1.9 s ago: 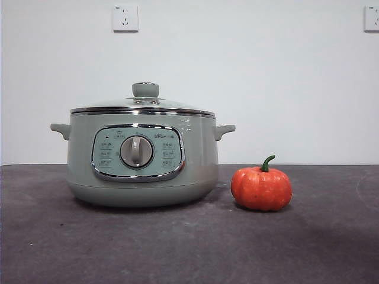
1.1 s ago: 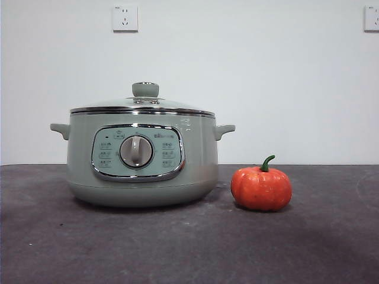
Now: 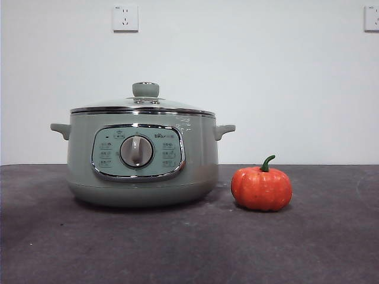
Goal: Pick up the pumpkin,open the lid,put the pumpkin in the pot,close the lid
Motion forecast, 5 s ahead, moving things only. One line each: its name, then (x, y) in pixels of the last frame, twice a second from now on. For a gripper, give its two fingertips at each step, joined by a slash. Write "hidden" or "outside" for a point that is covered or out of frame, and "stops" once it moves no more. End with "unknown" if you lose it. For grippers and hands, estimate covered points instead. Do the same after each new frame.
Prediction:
orange toy pumpkin: (262, 186) (262, 186) (262, 186) (262, 186) (264, 187) (277, 130) (307, 37) (326, 15) (327, 15) (320, 16) (257, 22)
glass pot lid with knob: (143, 102) (143, 102) (143, 102) (143, 102) (143, 102) (143, 102) (143, 102) (143, 102) (143, 102) (139, 96) (91, 30)
left gripper: outside outside outside outside outside outside (68, 52)/(102, 24) (130, 93)/(166, 82) (133, 97)/(170, 95) (135, 96)/(162, 95) outside
right gripper: outside outside (271, 79)/(314, 104) (243, 156)/(287, 162) (243, 177)/(289, 178) (254, 130)/(305, 133) (282, 30)/(340, 42) (300, 2)/(362, 19) (302, 2)/(363, 20) (295, 3)/(355, 20) (233, 11)/(286, 30)

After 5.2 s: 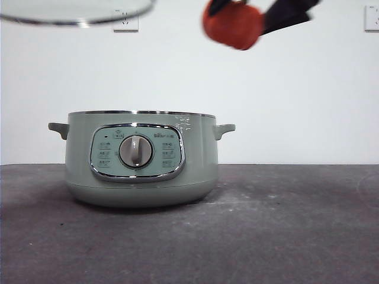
orange toy pumpkin: (233, 24) (149, 86) hidden hidden hidden hidden hidden hidden hidden hidden hidden
glass pot lid with knob: (73, 6) hidden hidden hidden (59, 2) (116, 53) (135, 87) (144, 99) (147, 100) (144, 101) (142, 102)
left gripper: outside outside outside outside outside (103, 35)/(133, 34) (126, 76)/(153, 74) (136, 90)/(162, 88) (139, 92)/(165, 91) (135, 94)/(163, 93) (126, 83)/(158, 77)
right gripper: (210, 14)/(261, 33) (127, 84)/(171, 92) (135, 148)/(177, 149) (126, 147)/(179, 148) outside outside outside outside outside outside outside

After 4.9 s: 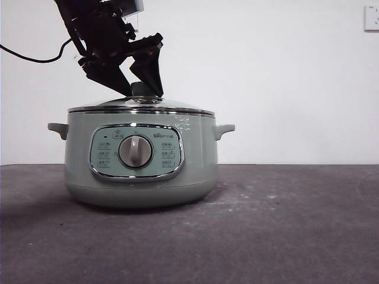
left gripper: (132, 96)/(162, 95) (104, 30)/(143, 7) outside outside outside outside outside outside outside outside outside

